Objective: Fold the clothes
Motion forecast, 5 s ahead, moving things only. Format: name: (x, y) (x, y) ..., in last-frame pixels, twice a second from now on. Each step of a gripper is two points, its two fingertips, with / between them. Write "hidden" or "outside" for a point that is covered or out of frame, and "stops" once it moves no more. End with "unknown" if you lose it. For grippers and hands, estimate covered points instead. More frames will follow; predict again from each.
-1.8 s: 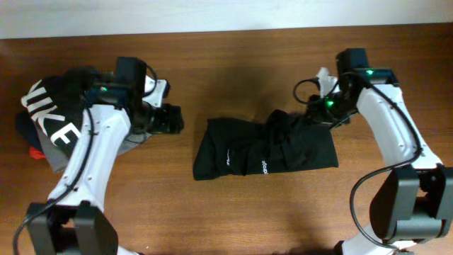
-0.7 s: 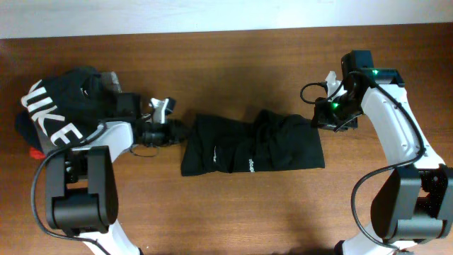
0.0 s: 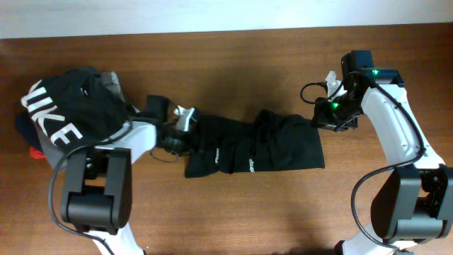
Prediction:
black garment with small white logos: (256, 145) (236, 144) (228, 135) (230, 131) (230, 127) (229, 126) (228, 127) (235, 126) (239, 126) stops
robot's left gripper: (203, 148)/(218, 145) (192, 142)/(193, 142) (210, 108)/(211, 109) (223, 125)/(239, 136) (202, 93)/(232, 109) (200, 109)/(222, 113) (205, 132)/(222, 135) (205, 132)/(223, 135) (198, 132)/(216, 134) (193, 130)/(208, 130) (181, 123)/(196, 121)
robot's right gripper: (312, 125)/(321, 126) (312, 126)/(321, 128) (312, 126)/(321, 127) (312, 126)/(321, 128) (308, 125)/(317, 126) (270, 116)/(286, 115) (242, 121)/(258, 118) (279, 123)/(289, 121) (281, 123)/(293, 121) (263, 93)/(263, 93) (246, 141)/(246, 141)

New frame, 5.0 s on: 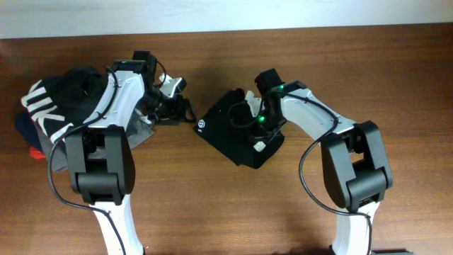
black garment with small white logos: (240, 128) (240, 128) (240, 128) (245, 134) (191, 123) (90, 103) (76, 113) (75, 115) hidden hidden hidden
robot's left gripper: (181, 123)/(196, 121) (192, 107)/(208, 106) (211, 99)/(228, 107) (234, 121)/(235, 122) (190, 93)/(193, 94) (73, 95)/(79, 93) (33, 137)/(59, 116) outside/(7, 91) (84, 78)/(132, 96) (94, 103)/(143, 116) (94, 104)/(143, 116)
robot's right gripper: (246, 141)/(246, 141) (257, 119)/(268, 117) (264, 123)/(279, 120) (266, 125)/(279, 123) (268, 126)/(281, 124) (268, 126)/(281, 124) (270, 131)/(283, 129) (270, 131)/(283, 129) (277, 107)/(300, 99) (294, 117)/(334, 99) (294, 113)/(335, 97)

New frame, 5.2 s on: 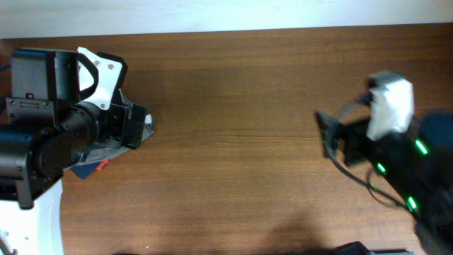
robot's left gripper: (94, 104)/(143, 117) (93, 105)/(143, 117) (93, 105)/(143, 117) (93, 105)/(143, 117) (93, 105)/(143, 117) (88, 73)/(140, 88) (102, 124)/(150, 136) (118, 164)/(158, 173) (122, 162)/(161, 168) stops
robot's right gripper: (320, 113)/(368, 99) (335, 166)/(378, 164) (313, 175)/(349, 172) stops

